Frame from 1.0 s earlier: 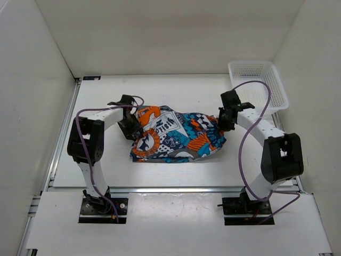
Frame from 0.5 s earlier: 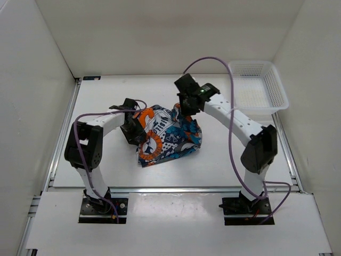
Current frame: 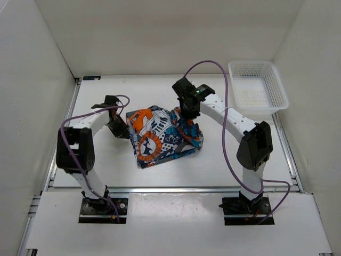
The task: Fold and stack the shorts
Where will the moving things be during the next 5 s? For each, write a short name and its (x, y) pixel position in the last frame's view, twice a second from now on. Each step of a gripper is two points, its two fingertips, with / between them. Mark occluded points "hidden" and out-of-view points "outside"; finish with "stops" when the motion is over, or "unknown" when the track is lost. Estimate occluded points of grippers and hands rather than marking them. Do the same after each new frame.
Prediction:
colorful patterned shorts: (163, 135) (160, 136) (154, 137) (155, 137) (177, 137) (184, 139) (179, 137) (174, 135) (170, 136) (169, 135) (166, 135)
robot's left gripper: (129, 138)/(129, 138) (131, 143)/(131, 143) (131, 143)/(131, 143) (131, 143)/(131, 143) (141, 136)/(141, 136) (146, 138)/(146, 138) (147, 137)/(147, 137) (148, 137)/(148, 137) (147, 137)/(147, 137) (135, 130)/(135, 130) (160, 127)/(160, 127)
robot's right gripper: (187, 119)/(188, 119) (179, 118)/(180, 118) (148, 134)/(149, 133) (166, 127)/(166, 127) (215, 126)/(216, 126) (220, 124)/(221, 124) (208, 116)/(209, 116) (181, 114)/(182, 114) (146, 120)/(162, 121) (186, 120)/(189, 120) (188, 134)/(189, 134)

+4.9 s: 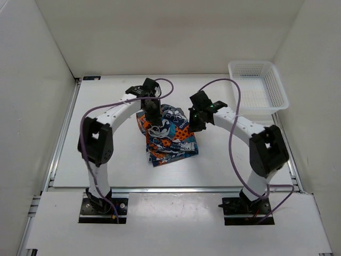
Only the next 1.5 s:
colorful patterned shorts: (168, 135) (160, 133) stops
robot's left gripper: (162, 124)/(162, 124) (146, 129)/(146, 129) (141, 113)/(141, 113) (105, 116)/(124, 111)
robot's right gripper: (189, 131)/(190, 131) (185, 136)/(186, 136) (179, 121)/(182, 121) (219, 120)/(239, 124)

